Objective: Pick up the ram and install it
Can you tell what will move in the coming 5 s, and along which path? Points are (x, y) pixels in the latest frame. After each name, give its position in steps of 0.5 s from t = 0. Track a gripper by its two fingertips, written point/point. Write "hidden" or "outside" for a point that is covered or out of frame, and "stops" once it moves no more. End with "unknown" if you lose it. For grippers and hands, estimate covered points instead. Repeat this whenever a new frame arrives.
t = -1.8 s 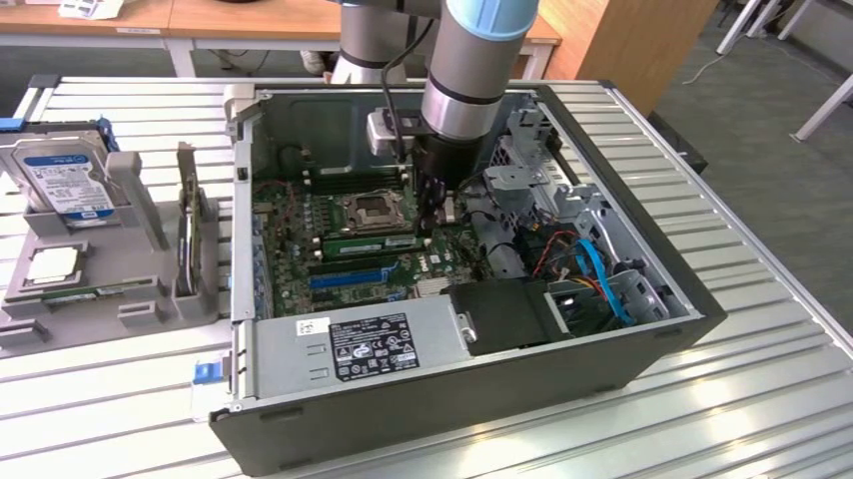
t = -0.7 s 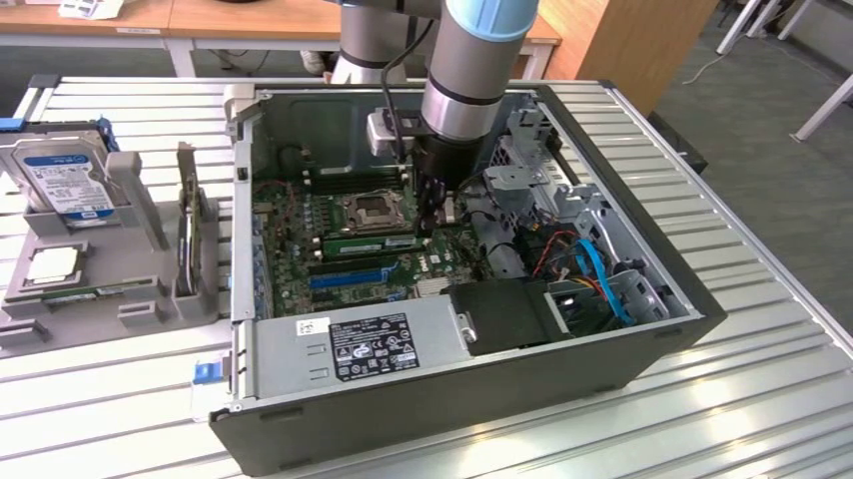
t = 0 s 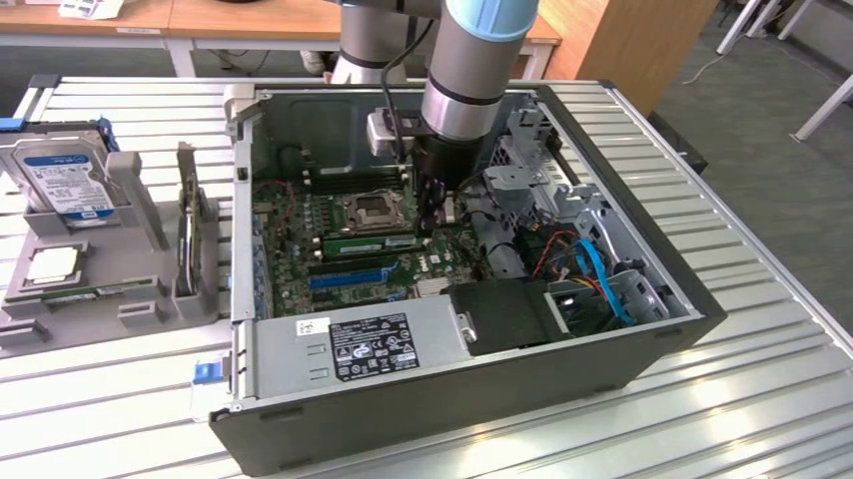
black robot gripper: (424, 237)/(422, 232) (424, 235)/(422, 230) (425, 232)/(423, 226) (426, 228)/(425, 222) (426, 227)/(424, 222) (425, 227)/(423, 221) (422, 226)/(420, 221) (411, 226)/(409, 221) (399, 227)/(398, 222) (388, 228)/(387, 223) (379, 229)/(378, 224)

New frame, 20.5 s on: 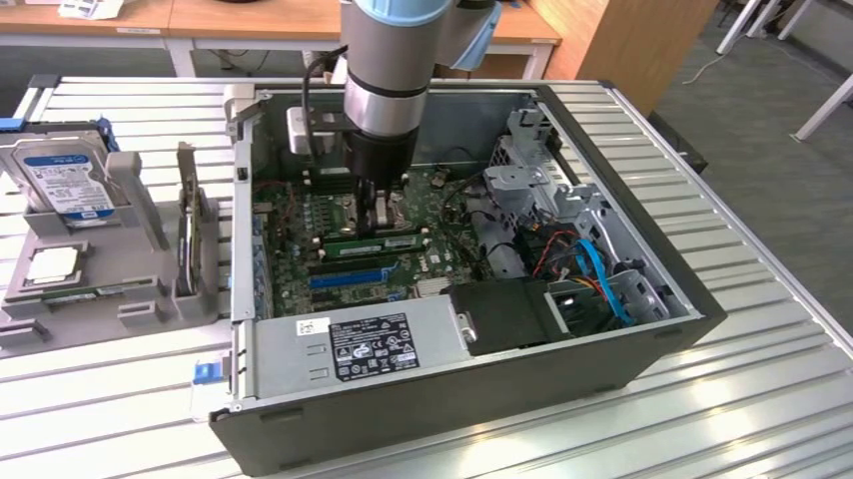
black robot gripper: (365, 238)/(365, 233) (365, 233)/(365, 228) (366, 228)/(366, 223) (367, 222)/(367, 217) (368, 217)/(368, 211) (368, 209)/(368, 204) (369, 202)/(369, 197) (370, 196)/(370, 190) (371, 190)/(371, 185) (372, 184)/(372, 179) (372, 180)/(372, 175)

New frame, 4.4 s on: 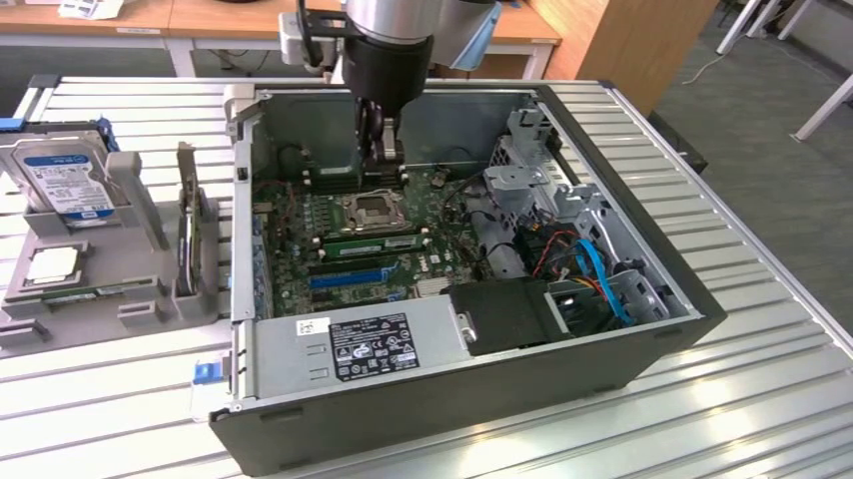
black robot gripper: (372, 185)/(372, 180) (372, 181)/(372, 175) (374, 178)/(374, 173) (378, 178)/(378, 173) (382, 178)/(382, 173) (387, 178)/(387, 173) (391, 178)/(391, 173) stops

